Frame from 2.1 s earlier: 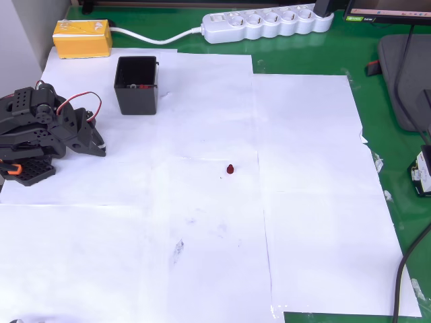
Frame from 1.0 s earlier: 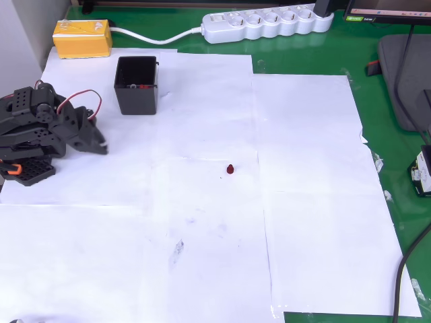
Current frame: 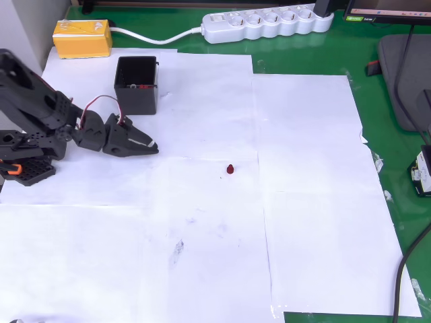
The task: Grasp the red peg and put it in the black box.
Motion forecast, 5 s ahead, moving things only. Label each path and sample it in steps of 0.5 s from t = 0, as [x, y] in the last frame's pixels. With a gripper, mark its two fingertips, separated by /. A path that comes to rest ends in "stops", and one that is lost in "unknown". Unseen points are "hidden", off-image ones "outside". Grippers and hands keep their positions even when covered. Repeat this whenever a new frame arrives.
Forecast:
black robot gripper: [158, 151]/[157, 147] [167, 159]/[166, 154] [184, 164]/[183, 159] [203, 169]/[201, 165] [215, 172]/[214, 166] [214, 173]/[210, 141] [221, 174]/[216, 137] [229, 177]/[223, 139] [232, 178]/[227, 140] stops

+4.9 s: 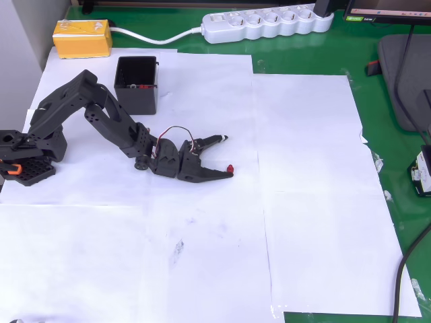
red peg: [230, 169] [230, 169] [230, 169] [230, 169] [230, 169] [230, 167] [206, 138] [172, 105] [140, 77] [140, 66] hidden
black robot gripper: [233, 175]/[228, 137] [233, 175]/[229, 141] [233, 175]/[232, 149] [233, 174]/[233, 160] [233, 174]/[232, 166] [232, 173]/[231, 164] [205, 144]/[207, 134] [170, 112]/[174, 102] [139, 85]/[141, 74] [136, 73]/[140, 64] [141, 77]/[144, 69]

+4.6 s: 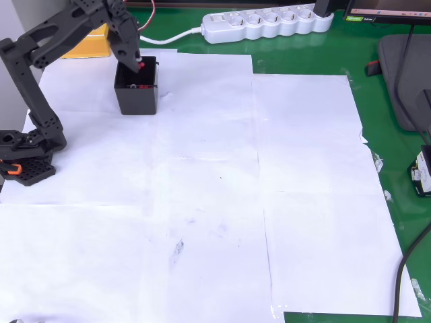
black robot gripper: [137, 71]/[141, 63] [142, 79]/[145, 71] [146, 86]/[149, 79] [150, 94]/[154, 87] [135, 116]/[137, 110] [120, 139]/[121, 133] [104, 162]/[105, 156] stops

